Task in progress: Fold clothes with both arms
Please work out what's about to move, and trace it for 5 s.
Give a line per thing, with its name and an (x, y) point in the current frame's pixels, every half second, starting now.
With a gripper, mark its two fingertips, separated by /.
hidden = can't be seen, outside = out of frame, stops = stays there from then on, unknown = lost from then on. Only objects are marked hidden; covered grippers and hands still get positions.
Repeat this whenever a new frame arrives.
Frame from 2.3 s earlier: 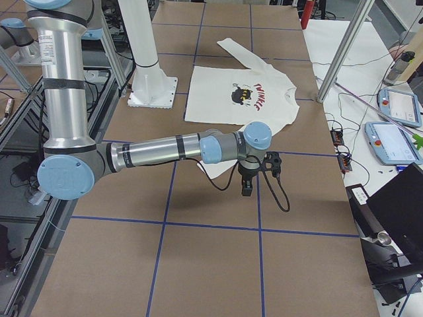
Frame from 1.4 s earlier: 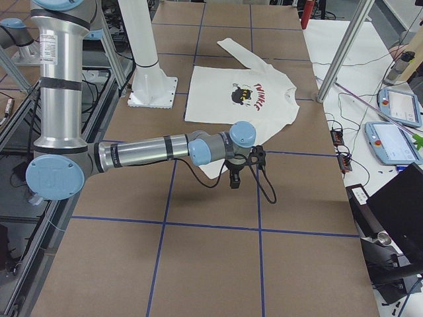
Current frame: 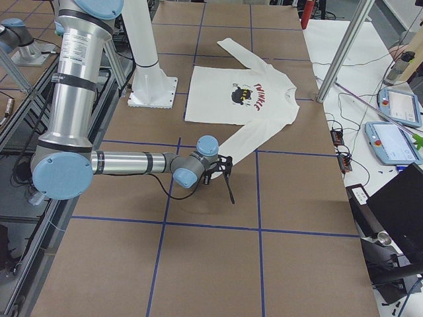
robot's left gripper: outside outside outside outside/(237, 0) outside/(238, 1) (237, 10)/(233, 16) (229, 27)/(227, 32) (225, 35)/(224, 39) (227, 37)/(226, 41) (228, 38)/(227, 42) (227, 40)/(227, 41)
robot's right gripper: (209, 174)/(208, 180) (213, 170)/(213, 170) (233, 119)/(233, 119) (241, 69)/(241, 69) (240, 60)/(239, 60) (244, 52)/(242, 59) (248, 60)/(243, 73) (248, 76)/(243, 90) (248, 81)/(242, 94) (247, 84)/(242, 97) (247, 84)/(241, 98)

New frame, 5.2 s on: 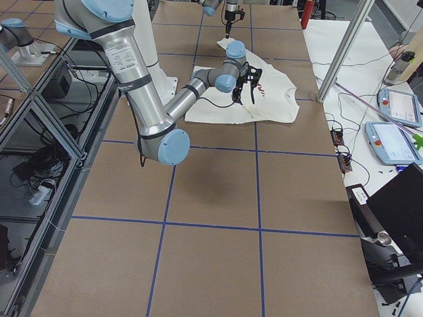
robot's left gripper: (227, 39)/(227, 39) (238, 36)/(238, 36) (241, 71)/(241, 71) (238, 107)/(238, 107) (237, 95)/(238, 97) (236, 63)/(236, 65) (235, 61)/(236, 64) (235, 62)/(236, 65) (235, 63)/(236, 66) (225, 66)/(227, 68) (199, 67)/(201, 70)
robot's right gripper: (245, 84)/(239, 98) (242, 95)/(237, 110) (243, 106)/(240, 122) (244, 106)/(240, 123) (241, 105)/(237, 121) (216, 101)/(210, 114) (196, 107)/(190, 117) (191, 113)/(185, 121) (188, 119)/(186, 121) (186, 115)/(186, 115) (188, 111)/(188, 111)

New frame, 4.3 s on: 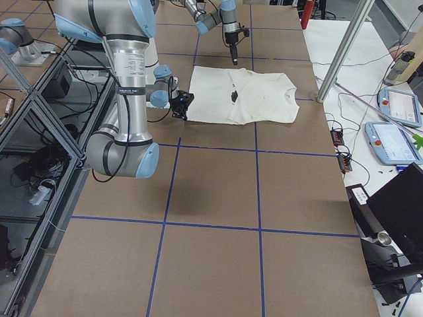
robot's left gripper: (233, 64)/(235, 66) (208, 66)/(211, 68) (194, 68)/(197, 71) (193, 68)/(196, 72) (194, 68)/(195, 71) (193, 68)/(194, 70) (194, 69)/(194, 69) (192, 66)/(192, 66) (179, 60)/(179, 61) (199, 56)/(199, 56) (235, 60)/(235, 60)
robot's right gripper: (186, 120)/(186, 120) (188, 111)/(187, 111) (188, 111)/(188, 111) (188, 111)/(188, 111) (188, 111)/(188, 111) (188, 111)/(188, 111) (188, 111)/(188, 111) (187, 109)/(187, 109) (175, 106)/(174, 106) (201, 96)/(201, 97) (247, 107)/(247, 107)

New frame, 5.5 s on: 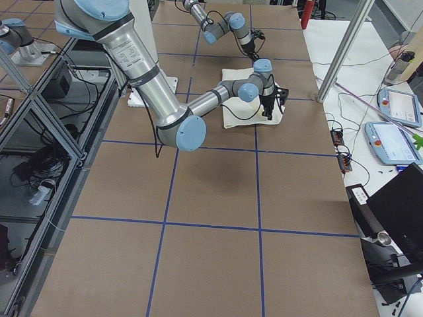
cream long-sleeved shirt: (252, 98) (254, 98) (255, 98) (255, 98) (255, 98) (255, 98) (246, 101) (227, 107) (208, 113) stops
robot's left gripper: (257, 66)/(257, 66) (265, 66)/(265, 66) (266, 65)/(267, 66) (263, 55)/(265, 58) (259, 53)/(261, 56) (258, 53)/(261, 55) (258, 52)/(260, 55) (258, 53)/(260, 55) (252, 53)/(255, 55) (221, 68)/(224, 70) (206, 80)/(209, 82)
robot's right gripper: (270, 119)/(270, 120) (274, 121)/(274, 121) (275, 119)/(274, 120) (265, 107)/(262, 115) (238, 112)/(233, 121) (234, 119)/(228, 127) (231, 123)/(231, 124) (208, 114)/(208, 115) (165, 103)/(163, 106) (189, 95)/(181, 107) (220, 97)/(211, 110)

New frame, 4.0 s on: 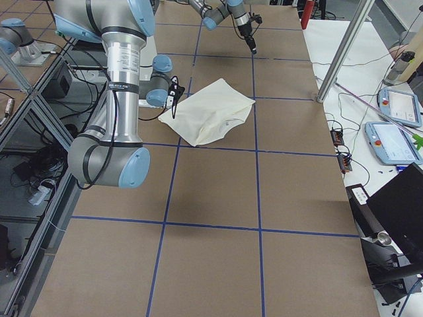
cream long-sleeved shirt: (208, 113) (208, 113) (208, 113) (210, 111) (216, 108) (222, 104) (242, 96) (249, 94) stops
robot's left gripper: (252, 53)/(254, 55) (221, 69)/(224, 70) (206, 80)/(209, 82) (212, 82)/(215, 84) (219, 82)/(221, 84) (238, 73)/(238, 73) (272, 71)/(272, 71) (270, 66)/(272, 67) (256, 54)/(259, 55) stops
robot's right gripper: (165, 103)/(163, 106) (190, 95)/(181, 107) (220, 97)/(211, 110) (222, 97)/(213, 110) (222, 97)/(213, 110) (222, 97)/(213, 110) (223, 92)/(214, 105) (226, 89)/(218, 102) (226, 97)/(221, 107) stops

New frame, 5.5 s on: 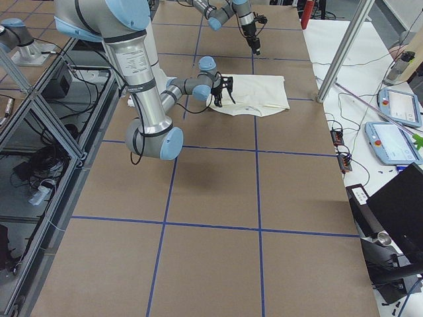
cream long-sleeved shirt: (249, 94) (249, 94) (247, 96) (247, 96) (247, 96) (247, 96) (244, 97) (239, 99) (235, 100) stops
robot's left gripper: (255, 54)/(258, 56) (255, 54)/(258, 55) (255, 54)/(258, 55) (255, 54)/(258, 55) (255, 54)/(258, 55) (255, 54)/(258, 55) (255, 54)/(258, 55) (244, 58)/(248, 59) (208, 70)/(211, 71) (194, 77)/(196, 80) (193, 79)/(196, 81)
robot's right gripper: (221, 99)/(221, 107) (221, 103)/(221, 104) (220, 106)/(220, 107) (220, 101)/(219, 110) (219, 102)/(214, 113) (214, 106)/(210, 113) (211, 109)/(211, 109) (203, 107)/(203, 108) (194, 104)/(194, 104) stops

